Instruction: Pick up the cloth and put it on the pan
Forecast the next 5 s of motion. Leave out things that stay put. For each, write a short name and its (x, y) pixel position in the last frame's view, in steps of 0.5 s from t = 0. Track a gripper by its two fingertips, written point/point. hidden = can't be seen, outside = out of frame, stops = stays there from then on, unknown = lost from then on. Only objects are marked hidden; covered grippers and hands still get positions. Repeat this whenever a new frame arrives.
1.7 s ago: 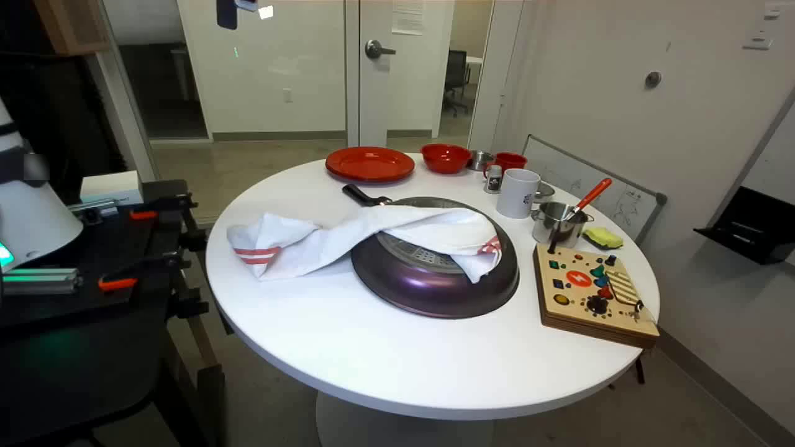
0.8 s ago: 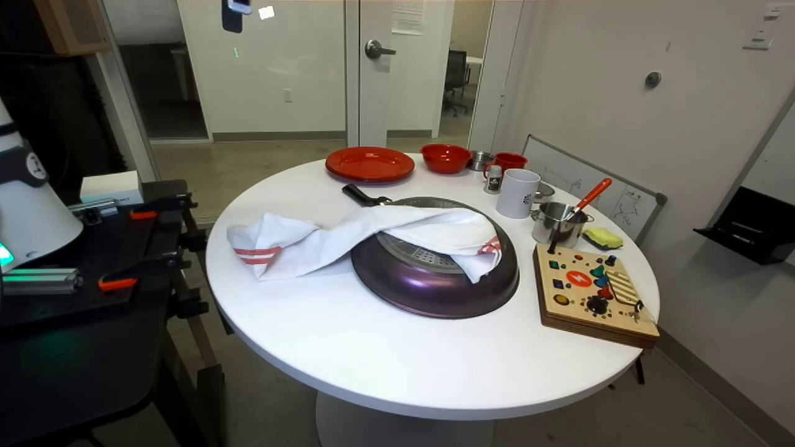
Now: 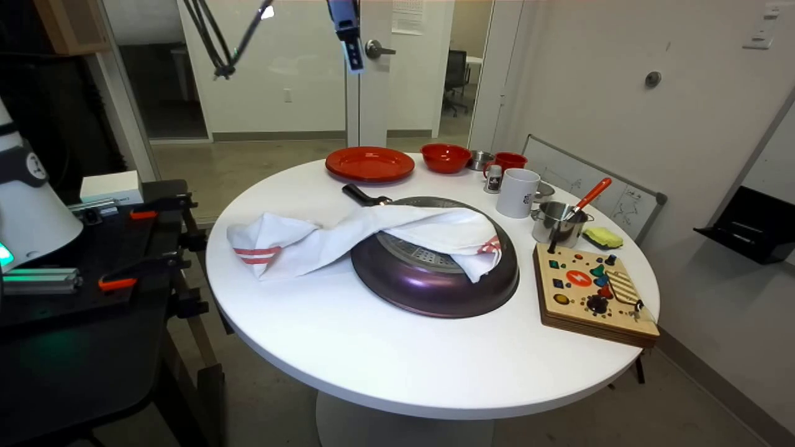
white cloth with red stripes: (365, 238) (365, 238) (365, 238) (365, 238) (365, 238) (365, 238) (365, 238) (368, 239) (396, 228) (461, 183) (529, 137)
gripper: (358, 73)/(357, 60) (412, 109)/(405, 97) (423, 162)/(425, 142) (396, 183)/(401, 157) (398, 202)/(396, 179) (395, 210)/(391, 188) (392, 230)/(389, 207) (395, 228)/(394, 218) (415, 206)/(415, 205) (498, 80)/(496, 80) (554, 21)/(552, 22)

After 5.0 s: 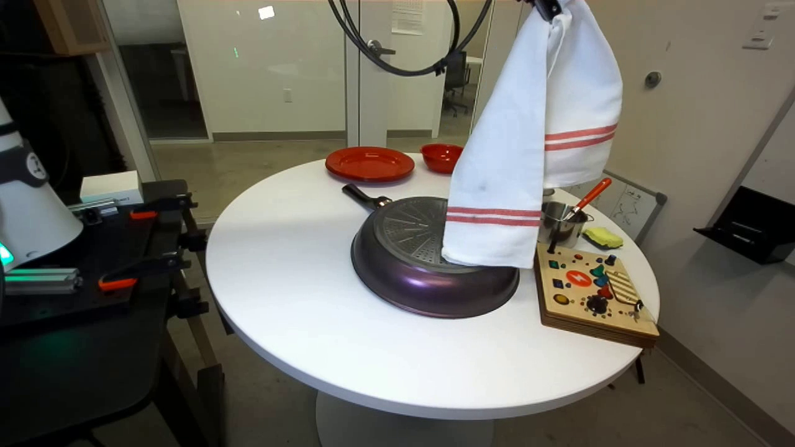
white cloth with red stripes: (529, 137) (541, 90) (499, 110) (460, 132) (442, 158) (425, 191) (424, 205) (424, 219) (421, 225) stops
gripper: (554, 21)/(552, 22) outside outside (466, 40)/(467, 38) (430, 84)/(431, 82) (420, 141)/(421, 140) (420, 172)/(420, 171) (416, 187)/(416, 187) (405, 203)/(405, 202) (393, 216)/(393, 215) (395, 219)/(396, 217)

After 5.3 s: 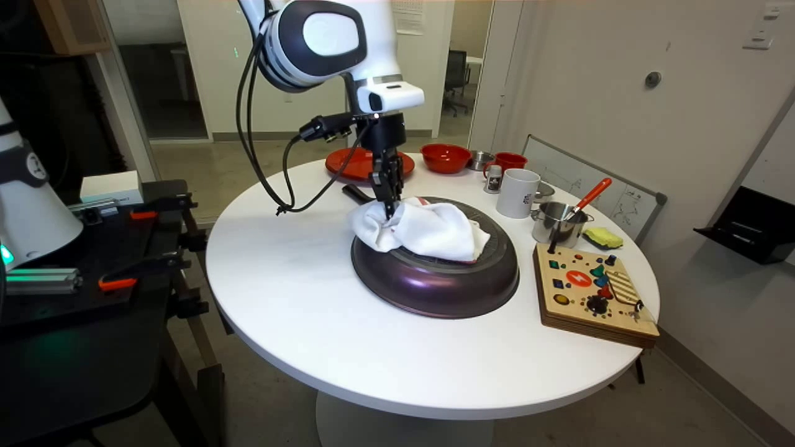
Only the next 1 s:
gripper: (395, 221)/(398, 215) (430, 182)/(435, 168) (433, 116)/(436, 102)

